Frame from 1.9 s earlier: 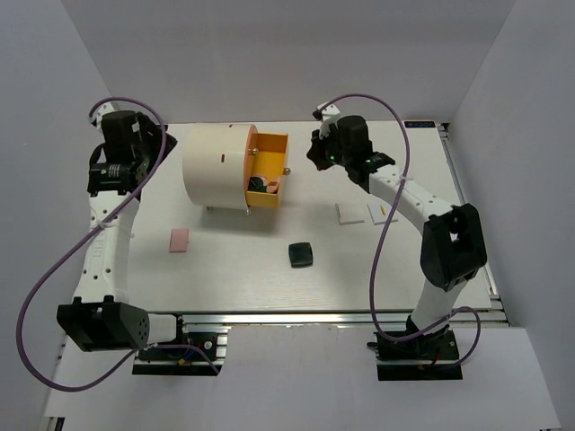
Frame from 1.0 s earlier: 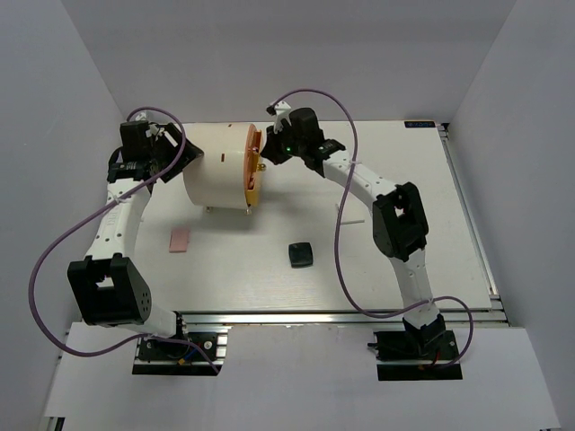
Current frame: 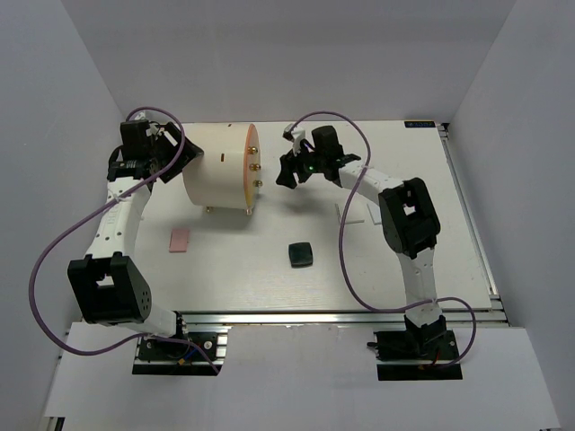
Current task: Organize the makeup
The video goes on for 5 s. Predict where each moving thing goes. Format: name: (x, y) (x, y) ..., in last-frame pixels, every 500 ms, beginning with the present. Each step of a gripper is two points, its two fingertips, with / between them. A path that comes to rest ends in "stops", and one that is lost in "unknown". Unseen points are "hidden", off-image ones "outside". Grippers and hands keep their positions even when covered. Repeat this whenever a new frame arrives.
gray-green drawer: (241, 180) (241, 180) (241, 180) (243, 180) (253, 180) (267, 180) stops
robot's left gripper: (183, 167)/(202, 151) (183, 167)/(202, 151) (184, 167)/(202, 151) (184, 167)/(202, 150) (183, 166)/(201, 150) (171, 160)/(190, 142) (151, 205)/(168, 185) (162, 249)/(182, 233) (164, 248)/(187, 237) (165, 245)/(188, 237) (163, 244)/(179, 238)
robot's right gripper: (276, 182)/(286, 171) (264, 190)/(270, 177) (256, 185)/(260, 174) (256, 183)/(258, 179) (273, 183)/(275, 180) (282, 192)/(288, 175) (308, 179)/(320, 159) (330, 184)/(344, 167) (333, 185)/(347, 168) stops

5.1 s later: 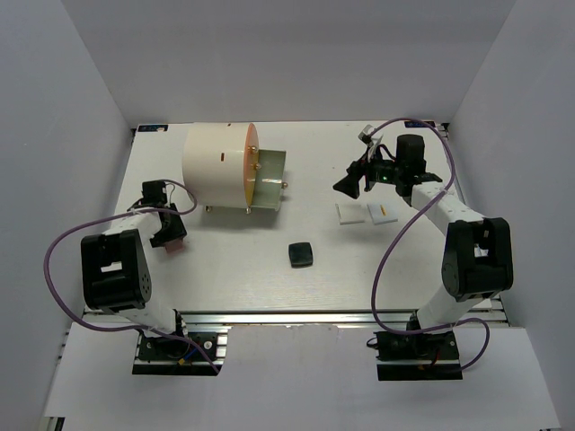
pink rectangular palette: (172, 241) (181, 233) (208, 181) (284, 144) hidden hidden (262, 187) stops
robot's left gripper: (163, 244)/(179, 238) (171, 232)/(186, 223) (202, 176)/(218, 173) (282, 138)/(301, 144) (269, 153)/(284, 161) (262, 164)/(281, 175) (273, 161)/(282, 164) (250, 152)/(281, 150) (237, 187)/(268, 181) (234, 189)/(264, 181) (233, 190)/(263, 183)
robot's right gripper: (334, 185)/(347, 170) (334, 185)/(345, 168) (339, 183)/(352, 165) (354, 177)/(374, 162) (358, 185)/(378, 173) (357, 189)/(376, 178) (354, 197)/(374, 186) (336, 206)/(359, 199) (339, 211)/(363, 204) (339, 216)/(363, 210) (337, 220)/(361, 213)

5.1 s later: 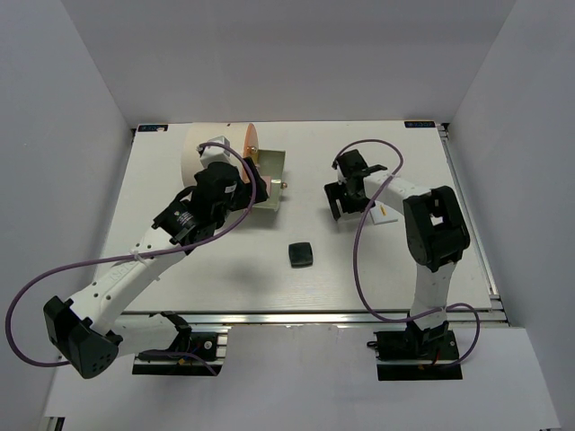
plain white square palette: (349, 212) (330, 198) (295, 183) (266, 174) (268, 180) (267, 181) (267, 181) (267, 181) hidden hidden hidden
robot's left gripper: (233, 191)/(263, 183) (227, 196)/(257, 188) (223, 195)/(252, 187) (218, 194)/(247, 185) (224, 199)/(252, 191) (274, 237)/(303, 238) (287, 254)/(314, 257) (296, 253)/(320, 255) (292, 233)/(314, 239) (260, 163)/(282, 167) (256, 167)/(275, 174)
robot's right gripper: (337, 219)/(359, 212) (326, 212)/(346, 203) (269, 175)/(278, 158) (265, 188)/(272, 170) (275, 181)/(285, 158) (350, 188)/(368, 178) (357, 198)/(379, 190) (360, 197)/(381, 190) (362, 196)/(382, 189) (369, 192)/(371, 191) (360, 198)/(380, 185)

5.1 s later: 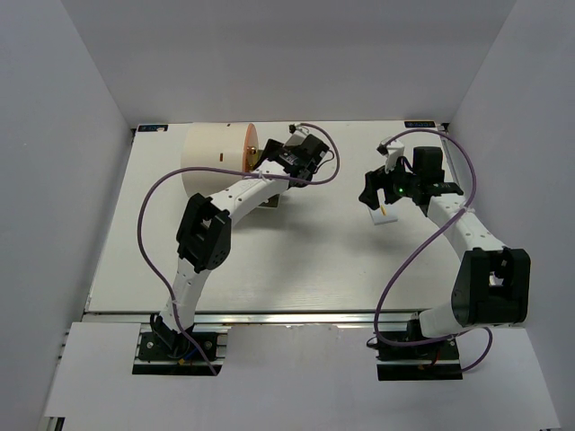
white palette with orange label: (383, 212) (383, 212) (383, 212) (383, 212) (371, 201) (313, 171) (269, 163) (264, 183) (266, 181) (266, 181) (260, 181)
robot's left gripper: (255, 167)/(275, 174) (254, 168)/(279, 176) (259, 150)/(292, 151) (238, 170)/(271, 166) (213, 181)/(245, 170) (212, 196)/(241, 182) (208, 197)/(236, 181) (207, 193)/(236, 177) (194, 175)/(223, 159) (148, 162)/(165, 145) (169, 162)/(185, 145)
robot's right gripper: (360, 198)/(380, 186) (363, 198)/(384, 186) (374, 213)/(398, 206) (372, 216)/(395, 210) (371, 216)/(391, 209) (314, 176)/(325, 159) (268, 179)/(277, 162) (267, 180)/(275, 159) (277, 166)/(283, 156) (298, 159)/(298, 159) (286, 171)/(286, 171)

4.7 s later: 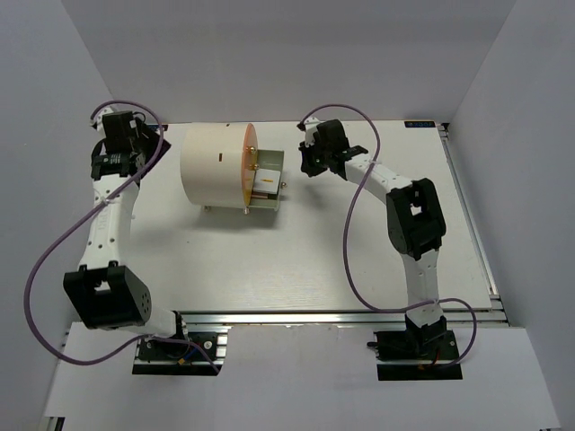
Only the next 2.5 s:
gray-green drawer: (266, 180) (253, 178) (237, 177) stops
robot's left gripper: (150, 162)/(166, 146) (176, 161)/(192, 146) (179, 160)/(195, 146) (169, 158)/(190, 140) (149, 145)/(173, 127) (196, 173)/(218, 165)
robot's right gripper: (302, 170)/(302, 170) (272, 177)/(272, 177) (250, 170)/(250, 170) (262, 170)/(279, 161) (321, 156)/(342, 142) (342, 176)/(366, 164)

